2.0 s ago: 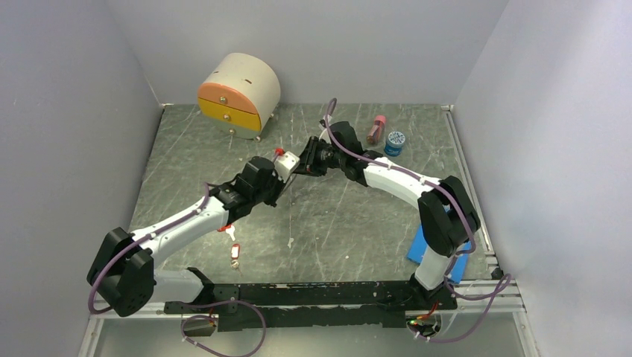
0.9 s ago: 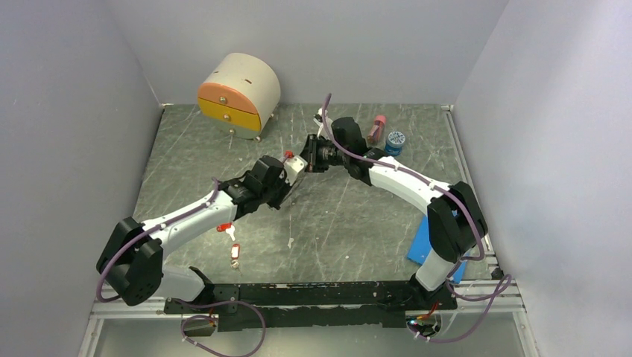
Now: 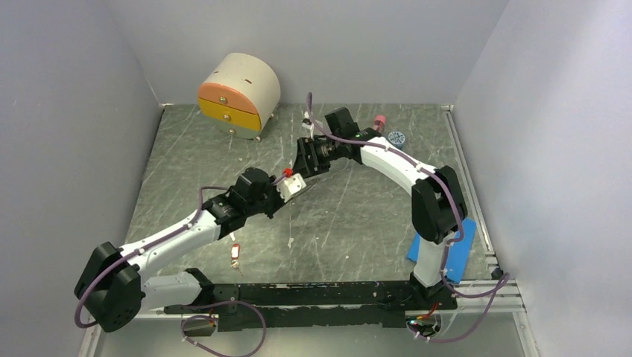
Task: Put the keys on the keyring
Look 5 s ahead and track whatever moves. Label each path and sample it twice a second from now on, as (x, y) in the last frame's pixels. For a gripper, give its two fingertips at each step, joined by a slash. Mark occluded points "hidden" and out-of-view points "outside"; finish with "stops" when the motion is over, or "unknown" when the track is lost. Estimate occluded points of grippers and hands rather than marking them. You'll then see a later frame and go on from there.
robot's right gripper: (290, 178)/(301, 177) (291, 186)/(295, 186) (291, 186)/(294, 186) (294, 185)/(299, 184) (294, 187)/(299, 184) (296, 190)/(298, 188) (299, 191)/(301, 188) (299, 192)/(301, 189) (300, 191)/(300, 191) (296, 188)/(296, 187) (292, 188)/(293, 188)

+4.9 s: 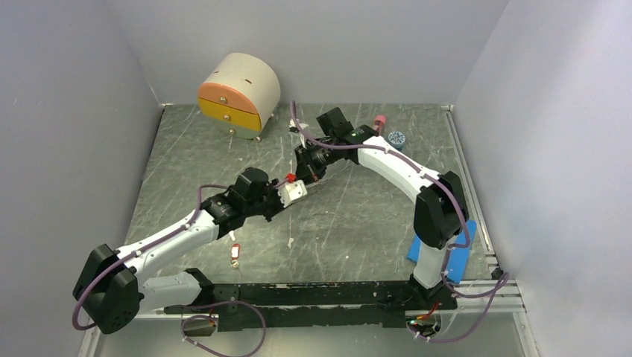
large flat metal keyring: (301, 192) (304, 195) (305, 197) (304, 196) (304, 196) (304, 196) (304, 196) (306, 198) (310, 200) (310, 211) (312, 212)
robot's left gripper: (288, 203)/(288, 203) (287, 209)/(287, 209) (293, 206)/(293, 206) (296, 206)/(296, 206) (297, 204)/(297, 204) (297, 203)/(297, 203) (296, 203)/(296, 203) (290, 196)/(297, 204) (297, 189)/(300, 197) (305, 201)/(305, 209) (306, 199)/(307, 208)
robot's right gripper: (293, 187)/(293, 187) (295, 189)/(307, 186) (313, 167)/(327, 165) (315, 175)/(329, 169) (311, 182)/(320, 179) (309, 183)/(315, 183) (309, 181)/(309, 181) (311, 185)/(311, 185) (310, 189)/(310, 189) (310, 200)/(310, 199) (310, 201)/(310, 200)

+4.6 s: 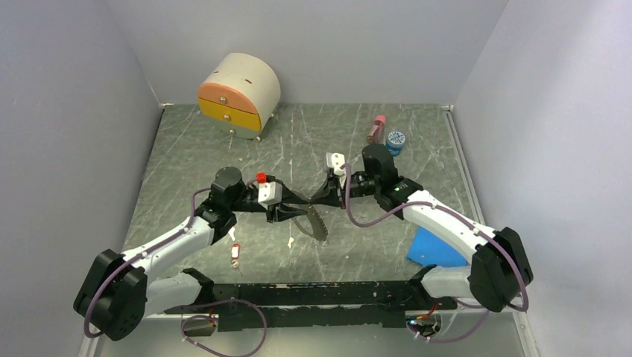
large flat metal keyring: (309, 215) (314, 211) (318, 208) (320, 206) (317, 206) (311, 207) (308, 207) (305, 208) (305, 210) (301, 209) (299, 210)
robot's left gripper: (307, 203)/(307, 212) (305, 198)/(306, 206) (308, 194)/(309, 201) (309, 197)/(310, 200) (302, 192)/(304, 199) (302, 194)/(304, 201) (304, 197)/(305, 200) (305, 199)/(305, 199) (301, 198)/(301, 198) (294, 198)/(294, 198) (292, 200)/(292, 200)
robot's right gripper: (310, 201)/(310, 200) (310, 202)/(310, 201) (308, 200)/(308, 199) (307, 197)/(307, 197) (306, 197)/(306, 197) (304, 198)/(305, 197) (305, 198)/(305, 198) (305, 199)/(305, 197) (305, 203)/(307, 187) (304, 207)/(305, 194) (295, 202)/(295, 195)

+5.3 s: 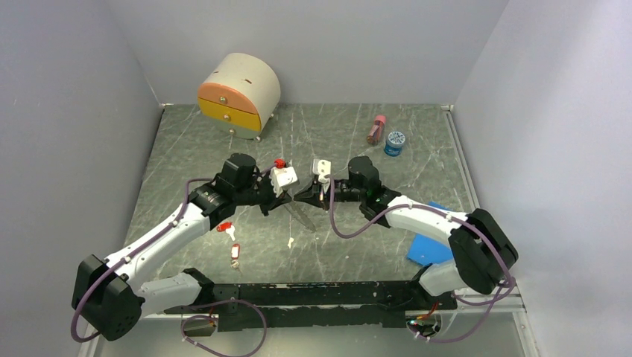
large flat metal keyring: (299, 211) (299, 211) (299, 212) (301, 214) (305, 214) (307, 213) (312, 211) (310, 211) (312, 215) (305, 219) (299, 223)
robot's left gripper: (291, 200)/(291, 200) (292, 200)/(292, 200) (289, 199)/(293, 208) (292, 200)/(295, 209) (290, 197)/(294, 207) (290, 196)/(293, 205) (291, 199)/(294, 208) (292, 198)/(295, 206) (299, 200)/(301, 209) stops
robot's right gripper: (293, 199)/(293, 197) (293, 199)/(293, 199) (293, 205)/(293, 204) (296, 203)/(296, 202) (297, 198)/(297, 198) (299, 198)/(299, 198) (307, 202)/(307, 201) (306, 200)/(306, 200) (307, 206)/(307, 206) (304, 210)/(304, 210) (302, 211)/(302, 211)

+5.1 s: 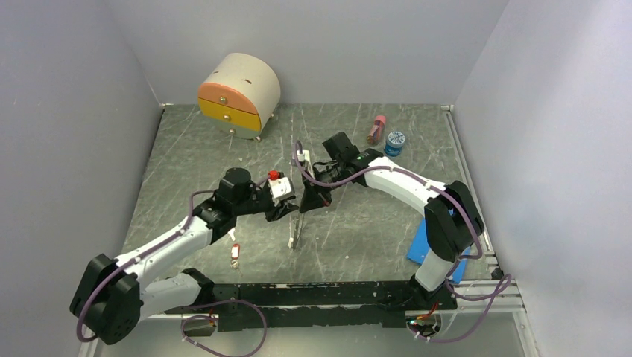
robot's left gripper: (296, 198)/(298, 207) (279, 203)/(289, 215) (286, 218)/(297, 227) (293, 229)/(295, 232) (292, 230)/(292, 230) (292, 230)/(292, 230) (292, 228)/(292, 228) (294, 225)/(294, 225) (295, 220)/(295, 220) stops

